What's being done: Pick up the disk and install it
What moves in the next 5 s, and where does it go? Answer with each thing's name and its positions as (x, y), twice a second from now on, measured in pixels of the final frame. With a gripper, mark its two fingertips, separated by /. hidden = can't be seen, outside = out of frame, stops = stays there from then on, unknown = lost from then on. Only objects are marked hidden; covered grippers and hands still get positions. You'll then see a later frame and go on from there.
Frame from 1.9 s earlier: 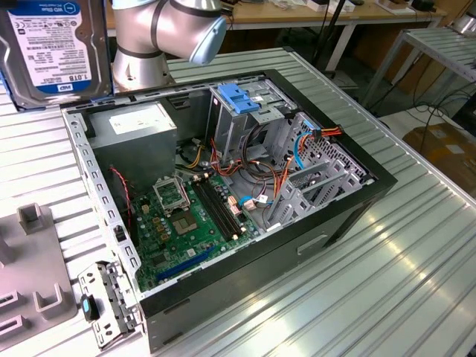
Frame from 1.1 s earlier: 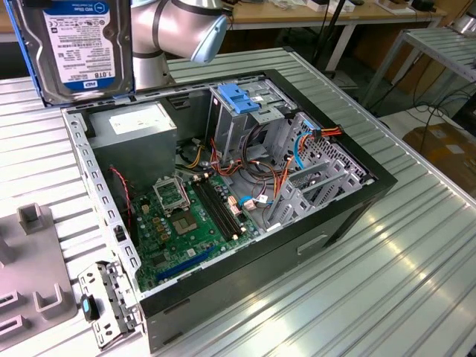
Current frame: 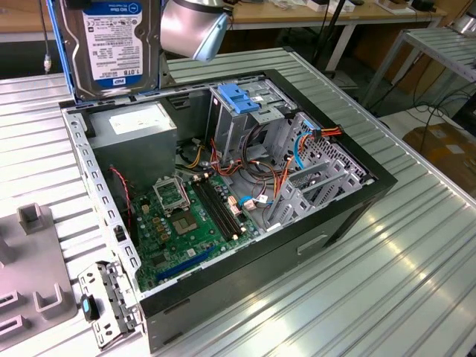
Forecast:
hard disk in blue caddy: (112, 42) (120, 43) (123, 44) (124, 44) (125, 44) (128, 48) (133, 49) (142, 50) (152, 51) (160, 53) (167, 54)
gripper: outside/(82, 10) (86, 0)/(94, 13) (89, 1)/(97, 14) (89, 1)/(97, 14) (90, 2)/(98, 15) (93, 6)/(101, 19) (100, 6)/(108, 19) (110, 6)/(118, 20) (118, 9)/(127, 23) (128, 12)/(137, 26) (138, 12)/(148, 26)

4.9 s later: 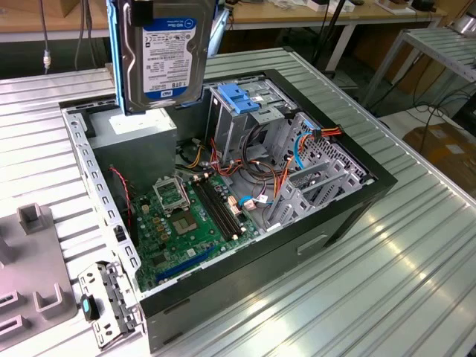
hard disk in blue caddy: (164, 54) (179, 54) (184, 54) (184, 54) (184, 54) (187, 55) (190, 59) (194, 61) (198, 65) (200, 68) (203, 70)
gripper: (136, 12)/(146, 26) (150, 12)/(160, 25) (156, 12)/(166, 25) (156, 12)/(167, 25) (156, 12)/(167, 25) (158, 13)/(168, 26) (161, 17)/(172, 30) (164, 20)/(175, 34) (167, 24)/(179, 37) (170, 27)/(182, 41) (173, 29)/(185, 43)

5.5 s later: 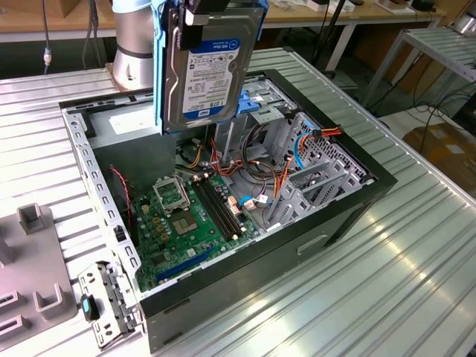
hard disk in blue caddy: (207, 74) (211, 73) (215, 73) (218, 73) (222, 72) (226, 73) (232, 75) (237, 76) (248, 77) (258, 76) (267, 78)
gripper: (178, 33)/(189, 47) (180, 34)/(192, 48) (180, 34)/(192, 48) (185, 33)/(197, 48) (194, 32)/(206, 47) (200, 32)/(213, 46) (205, 35)/(218, 50) (215, 38)/(228, 52) (226, 37)/(239, 51) (238, 37)/(251, 50) (249, 40)/(263, 53)

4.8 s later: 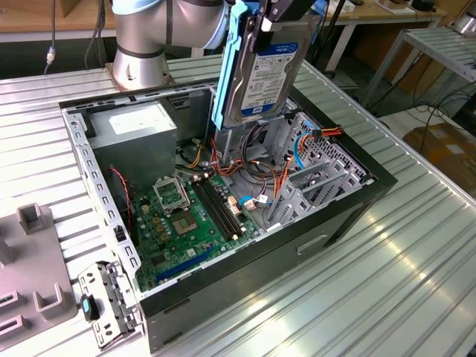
hard disk in blue caddy: (264, 75) (270, 81) (277, 91) (285, 102) (290, 110) (298, 115) (306, 120) (314, 124) (322, 129) (328, 133) (331, 137)
gripper: (246, 37)/(259, 50) (253, 45)/(267, 58) (260, 53)/(274, 67) (269, 66)/(283, 80) (275, 74)/(289, 89) (291, 81)/(305, 95) (299, 87)/(314, 102) (308, 97)/(323, 111) (318, 104)/(332, 117) (328, 107)/(341, 120) (330, 111)/(344, 124)

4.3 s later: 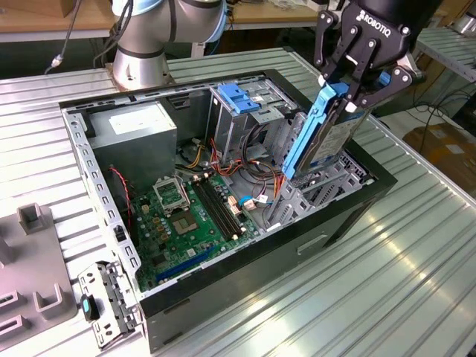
hard disk in blue caddy: (327, 132) (330, 135) (333, 139) (335, 142) (334, 144) (334, 145) (333, 145) (332, 147) (331, 149) (330, 151) (329, 153)
gripper: (324, 106)/(338, 120) (331, 108)/(345, 122) (330, 113)/(344, 126) (331, 116)/(345, 129) (331, 118)/(344, 131) (330, 119)/(343, 133) (330, 120)/(343, 133) (329, 122)/(342, 135) (327, 125)/(340, 138) stops

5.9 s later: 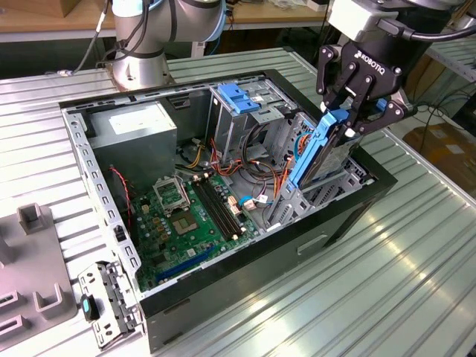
hard disk in blue caddy: (328, 154) (328, 154) (328, 155) (326, 157) (324, 160) (322, 164) (320, 168) (319, 170) (318, 171) stops
gripper: (325, 128)/(338, 141) (325, 128)/(338, 141) (325, 128)/(338, 141) (324, 130)/(337, 143) (321, 136)/(334, 149) (319, 140)/(331, 153) (317, 144)/(329, 157) (315, 148)/(326, 161) stops

